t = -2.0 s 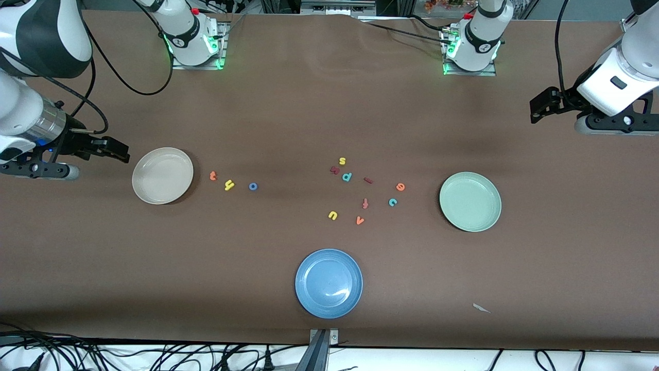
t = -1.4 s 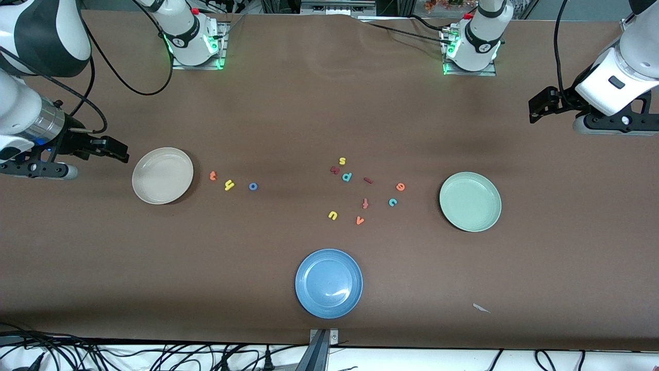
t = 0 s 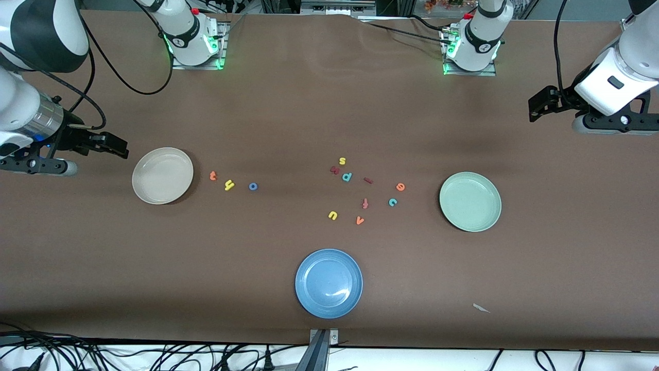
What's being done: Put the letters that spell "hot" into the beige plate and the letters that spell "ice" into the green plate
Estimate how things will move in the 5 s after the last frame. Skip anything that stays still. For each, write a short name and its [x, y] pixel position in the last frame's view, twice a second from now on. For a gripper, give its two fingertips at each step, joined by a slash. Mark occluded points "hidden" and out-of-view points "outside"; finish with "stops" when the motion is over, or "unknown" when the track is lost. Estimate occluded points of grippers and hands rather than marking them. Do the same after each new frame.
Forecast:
robot's left gripper: [532, 117]/[574, 118] [532, 117]/[574, 119] [527, 123]/[569, 124] [524, 118]/[566, 120] [527, 118]/[568, 119] [528, 117]/[570, 119] [528, 123]/[571, 125] [526, 125]/[568, 127] [523, 127]/[564, 129] stops

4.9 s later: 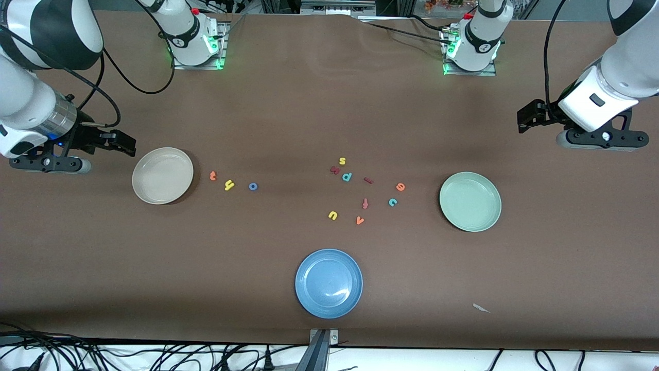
robot's left gripper: [521, 129]/[563, 131] [521, 128]/[562, 131] [524, 131]/[565, 133] [511, 139]/[550, 141] [446, 167]/[479, 175] [402, 189]/[429, 201] [373, 191]/[395, 205] [376, 188]/[395, 200] [381, 190]/[397, 202] [385, 193]/[399, 203] [396, 202]/[400, 206]
robot's right gripper: [96, 151]/[132, 153] [121, 156]/[156, 158] [168, 172]/[198, 172] [195, 178]/[217, 177] [200, 180]/[220, 177] [203, 182]/[221, 178] [207, 179]/[221, 176] [210, 179]/[215, 178] [209, 179]/[214, 178] [162, 177]/[168, 177] [145, 173]/[151, 173]

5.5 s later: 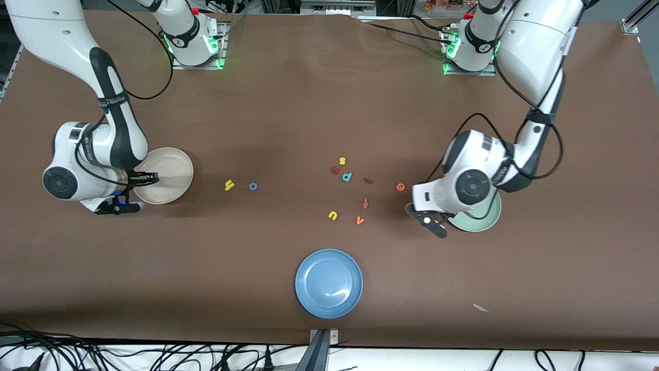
yellow letter h: [229, 185] [229, 185] [229, 185] [229, 185] hidden hidden [230, 184] [227, 181] hidden [160, 164] hidden
orange letter e: [401, 187] [401, 187] [401, 187] hidden hidden hidden hidden hidden hidden hidden [451, 203]
robot's left gripper: [427, 200]/[431, 204] [454, 195]/[457, 198] [450, 189]/[466, 203] [408, 183]/[434, 195] [392, 184]/[414, 191] [393, 184]/[409, 188] [397, 186]/[405, 189] [420, 192]/[428, 195] [447, 197]/[454, 203] [428, 189]/[450, 206] [383, 178]/[410, 184]
robot's right gripper: [139, 177]/[155, 177] [154, 177]/[180, 179] [202, 181]/[226, 187] [215, 183]/[236, 192] [217, 180]/[237, 191] [219, 182]/[236, 192] [222, 184]/[234, 191] [225, 185]/[231, 189] [194, 174]/[201, 177] [153, 164]/[160, 166] [152, 164]/[165, 167]

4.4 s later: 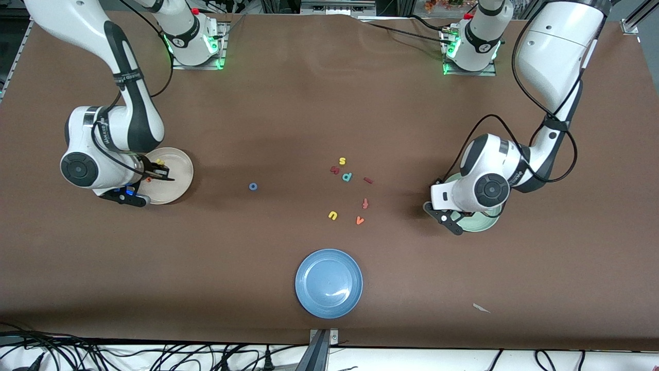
robot's left gripper: [435, 191]/[454, 206] [387, 179]/[414, 188] [376, 181]/[404, 181] [377, 183]/[404, 181] [370, 183]/[394, 174] [362, 187]/[378, 175] [361, 182]/[370, 175] [365, 180]/[367, 178] [377, 182]/[379, 180] [404, 187]/[406, 186] [423, 184]/[425, 183]
robot's right gripper: [155, 166]/[163, 168] [154, 164]/[164, 166] [158, 169]/[185, 173] [218, 178]/[244, 182] [234, 183]/[257, 186] [238, 183]/[258, 185] [241, 185]/[257, 187] [245, 186]/[255, 187] [247, 186]/[255, 187] [225, 181]/[233, 182] [174, 173]/[182, 174]

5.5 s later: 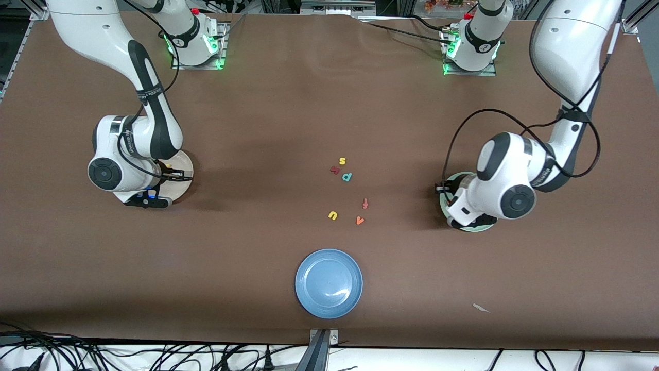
robot's left gripper: [442, 183]/[445, 182] [461, 180]/[464, 181] [455, 184]/[468, 187] [450, 191]/[477, 197] [460, 204]/[491, 213] [493, 189]/[531, 201] [524, 142]/[570, 151] [538, 125]/[584, 133] [542, 115]/[587, 121] [540, 114]/[584, 119] [538, 120]/[579, 124]
robot's right gripper: [169, 173]/[177, 173] [159, 176]/[181, 178] [114, 171]/[145, 175] [69, 155]/[106, 160] [62, 152]/[100, 158] [44, 154]/[84, 159] [34, 147]/[74, 152] [35, 147]/[75, 152] [42, 146]/[81, 153] [51, 151]/[89, 158] [58, 154]/[94, 161]

